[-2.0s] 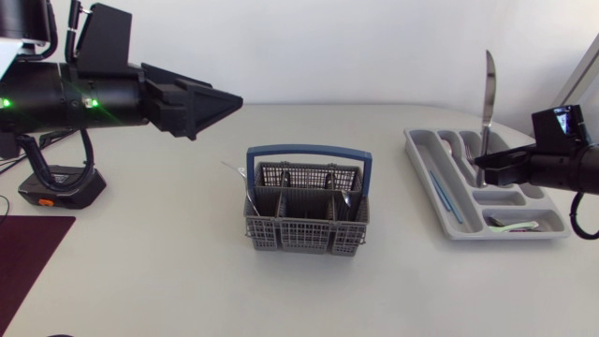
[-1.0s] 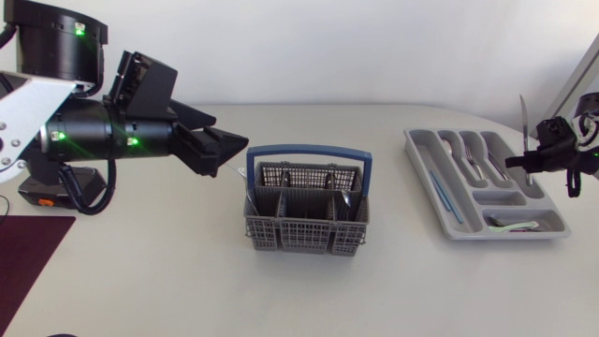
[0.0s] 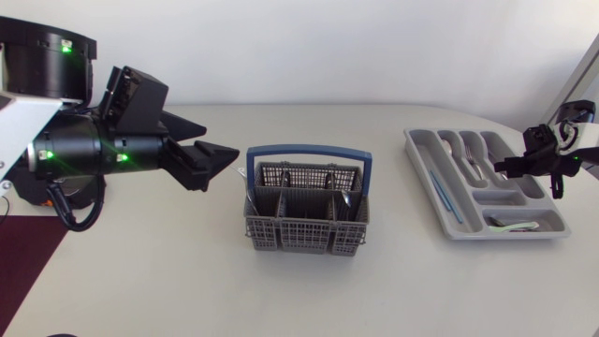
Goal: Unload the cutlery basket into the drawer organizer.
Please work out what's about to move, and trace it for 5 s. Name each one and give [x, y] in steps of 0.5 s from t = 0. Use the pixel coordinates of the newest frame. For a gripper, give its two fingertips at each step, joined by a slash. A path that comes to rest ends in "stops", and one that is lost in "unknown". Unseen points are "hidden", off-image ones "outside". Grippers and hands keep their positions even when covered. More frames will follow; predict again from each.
silver fork: [246, 186] [246, 186] [246, 186] [246, 186] [246, 186] [247, 186] [248, 184] [247, 176] [250, 162] [262, 150] [308, 178]
silver teaspoon: [347, 208] [347, 208] [347, 208] [347, 208] [347, 208] [347, 208] [348, 200] [314, 160] stops
gray cutlery basket with blue handle: [307, 203] [307, 203] [307, 203] [307, 203] [307, 203] [307, 203] [310, 198] [285, 173] stops
robot's left gripper: [206, 132]/[241, 158] [192, 147]/[225, 173] [203, 156]/[226, 190] [212, 145]/[222, 190] [225, 147]/[225, 180] [236, 158]/[235, 174] [237, 164]/[236, 169] [231, 157]/[231, 158] [224, 136]/[224, 136] [230, 120]/[230, 120] [280, 148]/[279, 148]
robot's right gripper: [506, 174]/[523, 173] [500, 154]/[523, 151] [435, 167]/[459, 156] [415, 182]/[438, 168] [403, 193]/[425, 178] [400, 193]/[422, 179] [400, 195]/[422, 180] [398, 198]/[419, 183] [389, 205]/[410, 188] [359, 218]/[379, 195] [333, 236]/[352, 207]

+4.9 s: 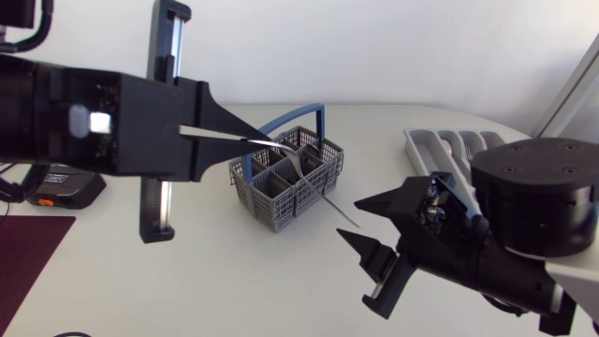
silver fork: [303, 174] [328, 192] [334, 188] [387, 180] [437, 171] [476, 157] [499, 144] [495, 142] [488, 154] [477, 163] [475, 165]
robot's left gripper: [270, 143]/[270, 143] [299, 165]/[299, 166] [311, 148]/[309, 158] [324, 66]/[334, 138] outside/[328, 67] [277, 27]/[311, 91] [269, 63]/[299, 123] [263, 67]/[295, 127] [264, 78]/[295, 136] [238, 83]/[274, 135] [188, 103]/[229, 141]
robot's right gripper: [337, 234]/[356, 207] [329, 223]/[342, 204] [335, 218]/[336, 216] [356, 227]/[356, 227] [436, 201]/[436, 201] [475, 173]/[475, 173] [488, 156]/[488, 156] [483, 151]/[483, 151] [475, 166]/[475, 166] [473, 168]/[480, 168] [464, 144]/[482, 139]

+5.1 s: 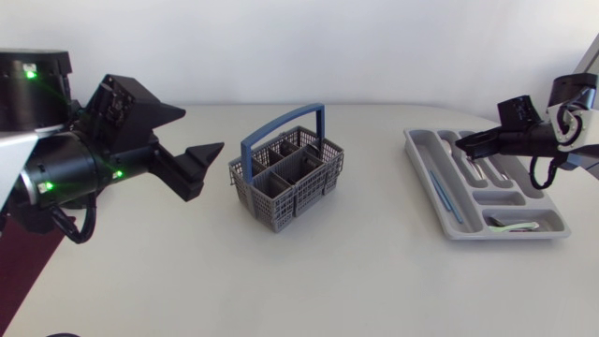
silver teaspoon: [314, 160] [314, 160] [314, 160] hidden hidden hidden hidden hidden [323, 156] [349, 124] [353, 146]
robot's left gripper: [185, 115]/[225, 150] [182, 142]/[218, 174] [181, 147]/[217, 177] [182, 148]/[218, 179] [182, 148]/[218, 178] [183, 148]/[218, 179] [184, 149]/[220, 179] [183, 146]/[219, 177] [191, 142]/[228, 177] [236, 138]/[264, 178] [285, 168]/[303, 211]
robot's right gripper: [450, 147]/[469, 141] [375, 153]/[394, 143] [328, 146]/[348, 132] [309, 151]/[327, 137] [310, 150]/[323, 138] [316, 149]/[320, 145] [318, 147]/[319, 146] [323, 145]/[325, 144] [331, 128]/[332, 127] [349, 106]/[351, 105] [356, 118]/[357, 117]

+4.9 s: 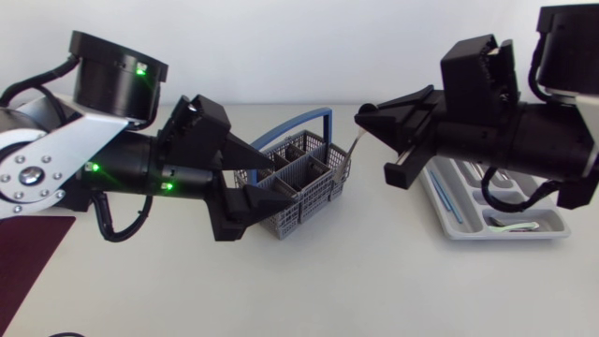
silver teaspoon: [355, 141] [347, 166] [336, 177] [330, 183] [329, 176] [327, 161] [324, 140] [315, 119] [310, 119] stops
robot's left gripper: [277, 167]/[297, 209] [302, 174]/[317, 220] [317, 191]/[325, 230] [322, 204]/[325, 221] [323, 212]/[324, 216] [318, 215]/[318, 215] [313, 165]/[313, 165] [312, 146]/[312, 146] stops
robot's right gripper: [355, 119]/[357, 117] [346, 142]/[347, 140] [328, 155]/[329, 154] [327, 155]/[328, 154] [327, 152]/[328, 150] [329, 155]/[339, 145] [340, 140]/[360, 126] [314, 119]/[331, 113] [304, 119]/[319, 115] [300, 123]/[308, 121] [301, 126]/[303, 125]

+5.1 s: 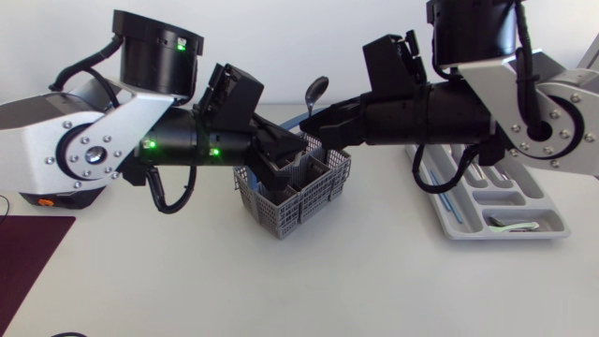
silver teaspoon: [308, 120] [320, 112] [399, 136] [478, 172] [530, 193] [536, 205] [533, 209] [522, 218] [516, 222] stops
robot's left gripper: [309, 146]/[309, 146] [295, 131]/[323, 157] [257, 100]/[292, 128] [239, 115]/[272, 146] [242, 121]/[274, 154] [245, 126]/[278, 160] [248, 128]/[281, 163] [250, 129]/[283, 165] [235, 133]/[268, 167] [191, 142]/[224, 168] [211, 182]/[235, 201]
robot's right gripper: [300, 127]/[301, 126] [313, 122]/[313, 121] [391, 144]/[392, 144] [475, 192]/[476, 192] [522, 198]/[522, 197] [530, 211]/[530, 210] [528, 213]/[528, 213] [522, 221]/[522, 216] [519, 199]/[522, 185] [433, 173]/[440, 159] [369, 171]/[377, 163]

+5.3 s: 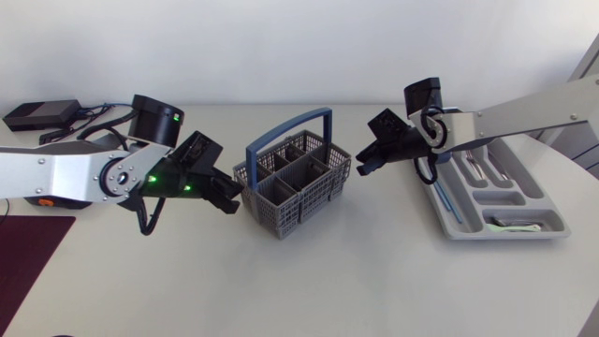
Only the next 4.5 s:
robot's left gripper: [232, 181]/[245, 191] [240, 184]/[241, 185] [219, 171]/[219, 171] [234, 169]/[234, 169] [246, 166]/[246, 166] [230, 164]/[230, 164] [180, 139]/[196, 148] [127, 129]/[166, 145] [86, 121]/[136, 136] [59, 144]/[116, 155]
robot's right gripper: [357, 159]/[361, 156] [342, 163]/[343, 163] [325, 194]/[325, 194] [337, 199]/[337, 199] [354, 193]/[354, 193] [359, 187]/[359, 187] [391, 164]/[396, 161] [418, 168]/[454, 147] [466, 163]/[523, 142] [480, 183]/[541, 170]

